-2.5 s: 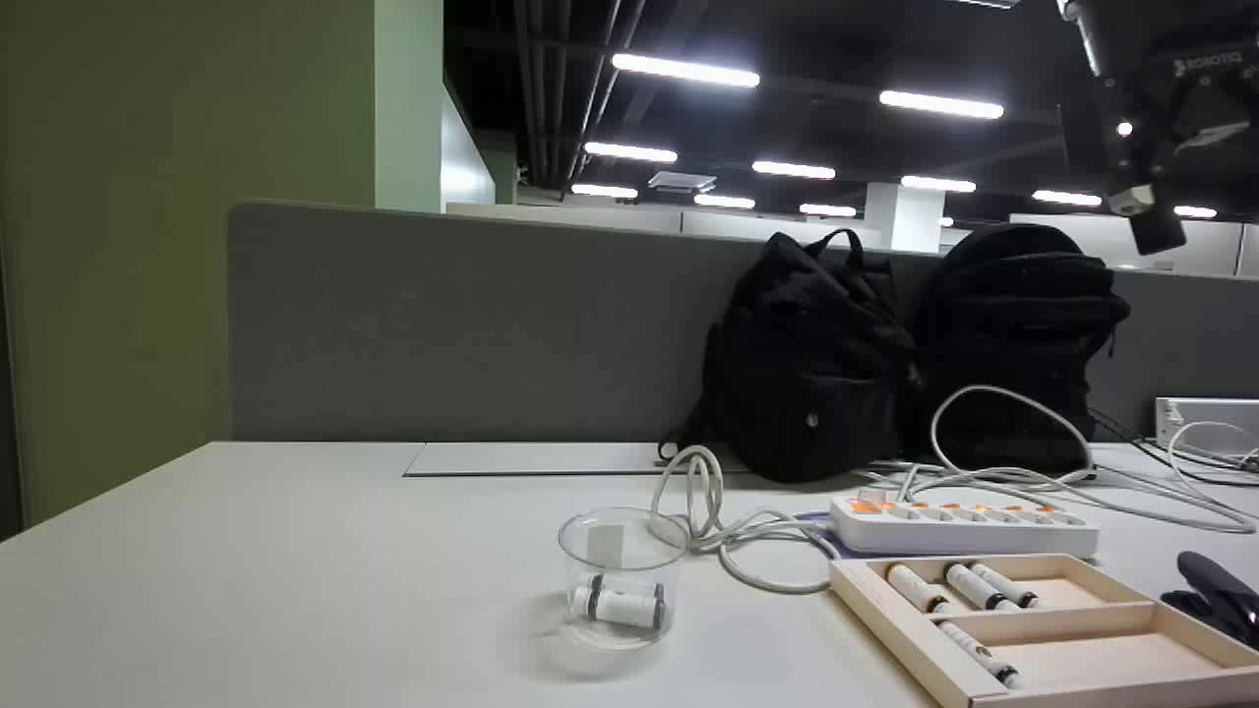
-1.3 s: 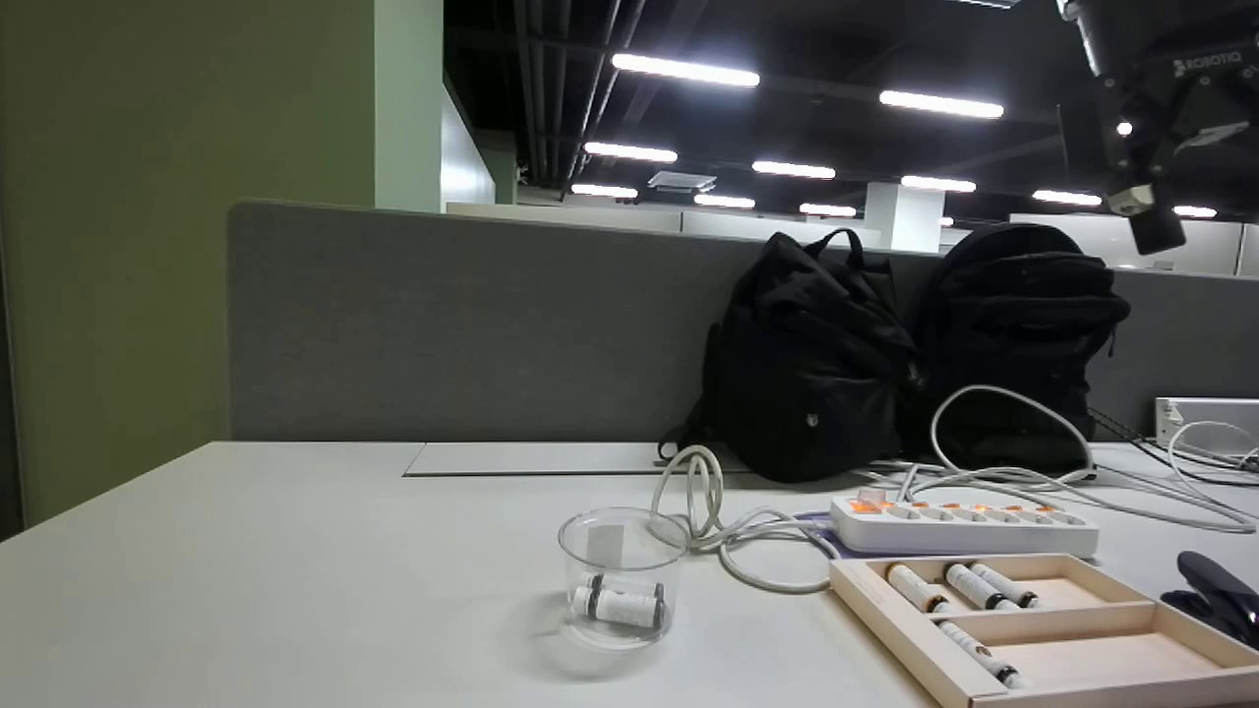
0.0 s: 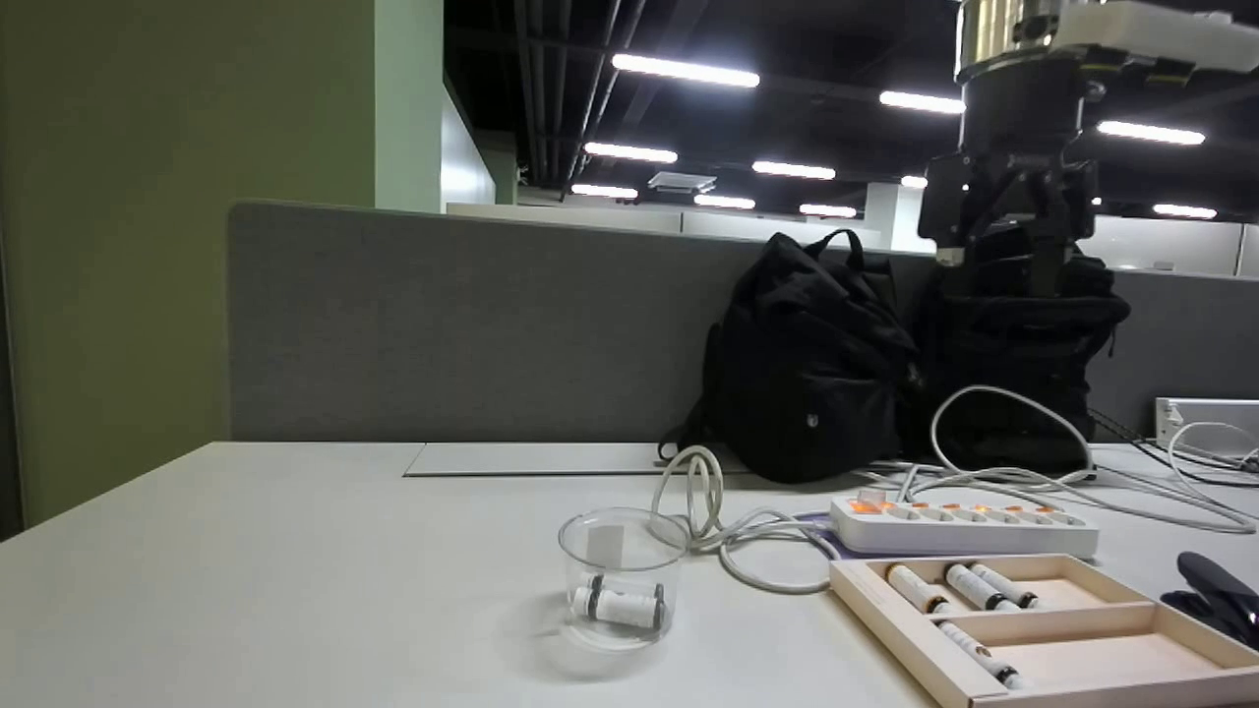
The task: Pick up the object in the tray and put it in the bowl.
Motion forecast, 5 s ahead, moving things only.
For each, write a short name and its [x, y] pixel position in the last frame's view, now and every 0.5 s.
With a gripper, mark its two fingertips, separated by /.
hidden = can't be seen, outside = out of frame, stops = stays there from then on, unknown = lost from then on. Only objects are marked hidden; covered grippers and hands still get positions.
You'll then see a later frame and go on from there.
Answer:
white tube with brown end: [919, 590] [919, 590] [919, 590] [919, 590] [919, 590] [919, 590] [919, 592] [921, 595] [932, 603] [942, 610] [949, 616]
wooden divided tray: [1039, 633] [1039, 633] [1039, 633] [1039, 633] [1039, 633] [1039, 633] [1039, 633] [1041, 635] [1050, 641] [1059, 648] [1067, 653]
white tube with dark band: [982, 592] [982, 592] [982, 592] [982, 592] [982, 592] [982, 592] [982, 592] [983, 593] [991, 599] [999, 605] [1006, 610]
white tube with dark band: [1005, 586] [1005, 586] [1005, 586] [1005, 586] [1005, 586] [1005, 586] [1005, 586] [1007, 587] [1013, 593] [1020, 599] [1025, 604]
white tube with dark band: [980, 655] [980, 655] [980, 655] [980, 655] [980, 655] [980, 655] [980, 655] [982, 657] [995, 666] [1008, 676] [1018, 682]
gripper: [1040, 290]/[961, 294] [956, 386]/[891, 384] [950, 387]/[886, 384] [950, 387]/[887, 384] [941, 420]/[880, 420] [916, 495]/[859, 499] [908, 546]/[851, 549] [909, 569]/[876, 569] [919, 584]/[906, 583] [963, 604]/[912, 598] [987, 621]/[923, 614]

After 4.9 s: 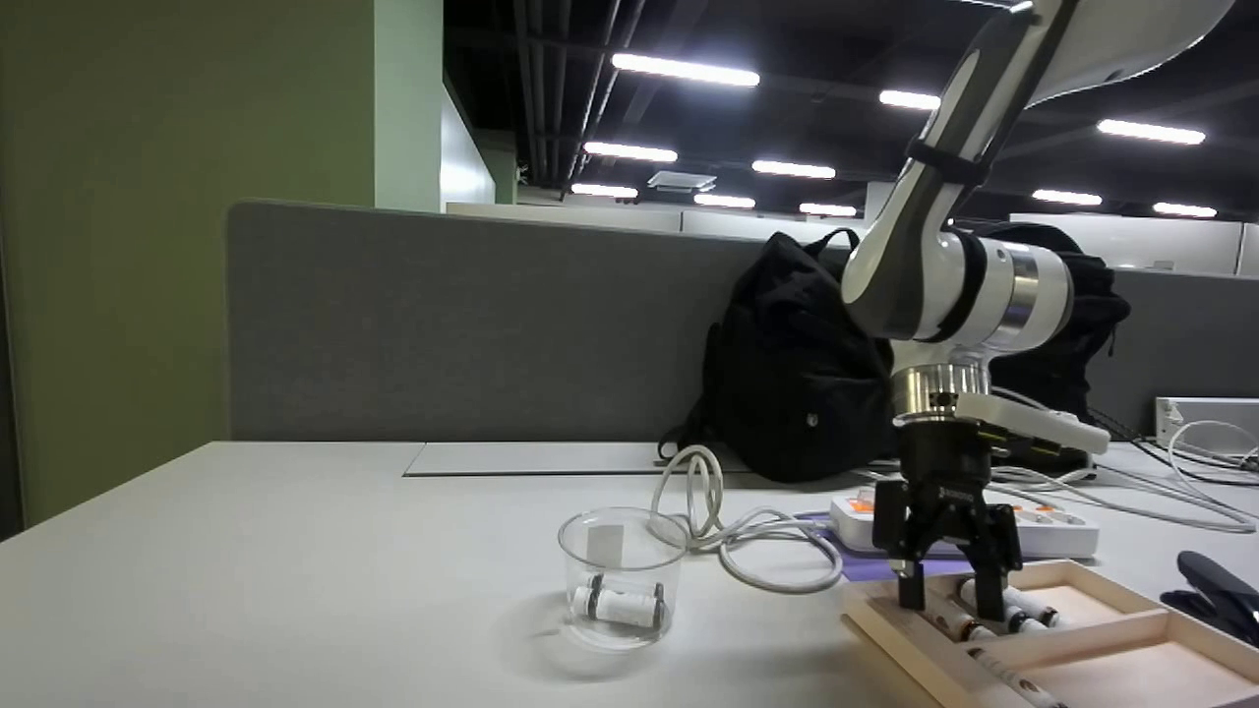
white tube with brown end: [950, 616] [947, 616] [949, 613] [937, 589] [852, 483] [772, 425] [716, 437] [685, 476] [652, 525] [619, 569] [596, 588]
white tube with dark band: [1017, 682] [1019, 682] [1019, 681] [1005, 674] [995, 669] stops
gripper: [988, 617]/[918, 608] [972, 624]/[935, 619] [986, 634]/[955, 630] [966, 609]/[945, 606] [874, 483]/[856, 478] [789, 429]/[773, 416] [735, 451]/[718, 432] [709, 487]/[693, 463] [684, 506]/[668, 482] [684, 514]/[652, 462] [691, 473]/[646, 399]

